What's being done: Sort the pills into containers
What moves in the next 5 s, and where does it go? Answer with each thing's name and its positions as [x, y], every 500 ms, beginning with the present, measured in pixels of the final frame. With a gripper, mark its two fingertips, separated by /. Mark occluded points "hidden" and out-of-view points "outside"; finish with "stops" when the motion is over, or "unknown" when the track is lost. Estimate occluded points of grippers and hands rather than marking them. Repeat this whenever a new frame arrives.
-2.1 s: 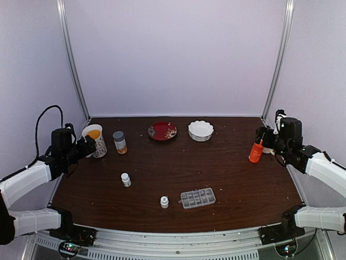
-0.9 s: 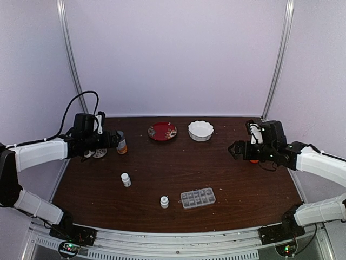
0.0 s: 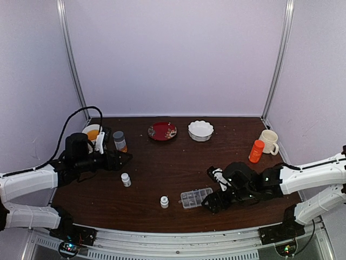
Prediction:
small white pill bottle: [164, 202] [164, 202] [164, 202] hidden hidden hidden hidden hidden hidden hidden [229, 175]
robot's left gripper: [120, 154]/[132, 156] [129, 170]/[142, 177] [129, 170]/[145, 177] [113, 164]/[132, 169] [109, 161]/[129, 165] [109, 162]/[129, 167] [110, 163]/[129, 169] [131, 168]/[148, 177] [164, 174]/[179, 189] [184, 180]/[197, 197] [192, 190]/[203, 208]
robot's right gripper: [202, 205]/[219, 194] [199, 202]/[217, 192] [183, 198]/[200, 187] [159, 206]/[174, 194] [161, 206]/[171, 196] [162, 202]/[168, 196] [163, 198]/[167, 194] [197, 169]/[202, 166] [229, 174]/[234, 172] [225, 177]/[236, 173] [228, 167]/[241, 163]

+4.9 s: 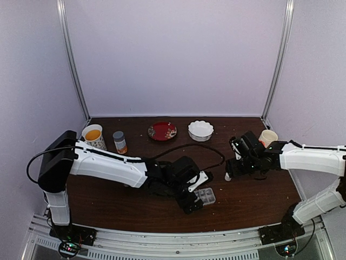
clear plastic pill organizer: [198, 198] [198, 198] [193, 192] [192, 189] [193, 189] [195, 189] [195, 189] [195, 189] [195, 189] [194, 188] [188, 180]
robot's left gripper: [190, 189]/[201, 207] [191, 190]/[202, 208] [186, 189]/[196, 201] [173, 183]/[187, 195] [180, 196]/[193, 206] [171, 191]/[179, 195] [174, 187]/[181, 189] [166, 179]/[177, 182] [156, 181]/[168, 185] [155, 184]/[167, 188] [158, 175]/[170, 180]
robot's right gripper: [227, 169]/[240, 165] [229, 165]/[243, 161] [227, 173]/[240, 169] [215, 180]/[226, 177] [201, 185]/[212, 186] [197, 187]/[206, 188] [193, 189]/[206, 190] [183, 193]/[204, 190] [188, 196]/[208, 191] [190, 196]/[205, 192] [184, 190]/[198, 187]

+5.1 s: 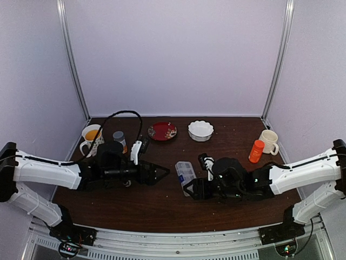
clear plastic pill organizer: [187, 178] [176, 163] [174, 165] [171, 167] [169, 171] [165, 177] [165, 178] [166, 180] [166, 180] [167, 180] [169, 179]
robot's left gripper: [157, 166]/[169, 171] [163, 147]/[170, 147] [172, 150]/[175, 146] [173, 145]/[173, 141] [169, 156]/[174, 153] [162, 164]/[171, 160] [162, 166]/[171, 162] [162, 168]/[171, 163] [163, 168]/[172, 163] [163, 169]/[172, 165] [168, 166]/[175, 162]
robot's right gripper: [184, 189]/[197, 186] [176, 176]/[184, 174] [172, 176]/[177, 174] [170, 175]/[175, 173] [171, 175]/[181, 172] [162, 174]/[177, 168] [162, 179]/[175, 173] [167, 179]/[172, 177] [170, 178]/[174, 177] [172, 177]/[183, 175] [169, 181]/[178, 180]

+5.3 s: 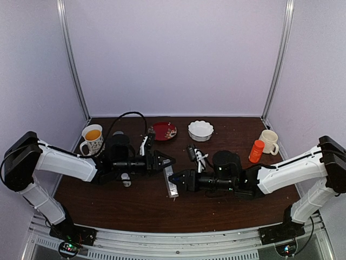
clear plastic pill organizer: [170, 179] [171, 179] [170, 181] [170, 181] [171, 183] [174, 182] [178, 180] [180, 180] [178, 186] [173, 191] [171, 192]
robot's left gripper: [170, 166]/[175, 161] [169, 167]/[175, 162] [169, 168]/[175, 164] [169, 169]/[175, 164] [168, 168]/[175, 163] [161, 169]/[171, 165] [159, 174]/[170, 171] [162, 176]/[171, 175] [162, 177]/[166, 177] [160, 178]/[165, 179] [159, 178]/[165, 179]
robot's right gripper: [169, 179]/[173, 179] [171, 179]/[173, 179] [171, 179]/[174, 179] [172, 179]/[173, 179] [175, 178]/[175, 178] [183, 177]/[183, 177] [191, 173]/[192, 173] [193, 175]/[194, 175] [191, 180]/[191, 180] [187, 181]/[195, 181] [181, 184]/[193, 184]

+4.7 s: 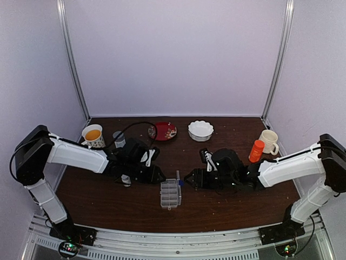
clear plastic pill organizer: [171, 192] [171, 192] [171, 192] [173, 191] [177, 191] [180, 190] [183, 192] [186, 193] stops
robot's left gripper: [160, 179]/[165, 179] [158, 177]/[165, 179] [158, 178]/[165, 180] [156, 182]/[164, 184] [157, 183]/[164, 185] [159, 184]/[166, 186] [163, 188]/[169, 190] [164, 189]/[170, 191] [164, 189]/[170, 191] [159, 192]/[166, 194] [162, 194]/[168, 197]
robot's right gripper: [185, 180]/[195, 181] [178, 188]/[190, 187] [176, 194]/[189, 190] [184, 191]/[191, 189] [194, 191]/[201, 189] [197, 192]/[208, 189] [198, 187]/[209, 183] [196, 185]/[207, 180] [191, 183]/[201, 179] [188, 190]/[198, 186] [189, 184]/[198, 180]

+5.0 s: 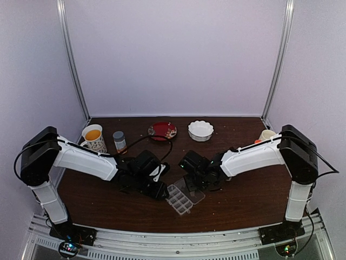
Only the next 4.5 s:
orange pill bottle: [256, 151] [256, 151] [256, 151] [256, 151] [256, 151] [256, 151] [256, 151] [255, 150] [245, 141] [211, 139]
robot's left gripper: [162, 194]/[169, 197] [163, 188]/[174, 192] [155, 161]/[167, 166] [141, 152]/[154, 158] [139, 151]/[153, 157] [139, 151]/[152, 157] [138, 153]/[152, 159] [138, 153]/[152, 159] [138, 153]/[152, 160] [150, 149]/[165, 162]
robot's right gripper: [188, 183]/[198, 180] [188, 167]/[198, 164] [220, 146]/[234, 145] [251, 137]/[271, 140] [253, 136]/[271, 141] [254, 141]/[269, 144] [253, 141]/[267, 144] [254, 142]/[264, 144] [253, 125]/[263, 129] [209, 133]/[215, 132]

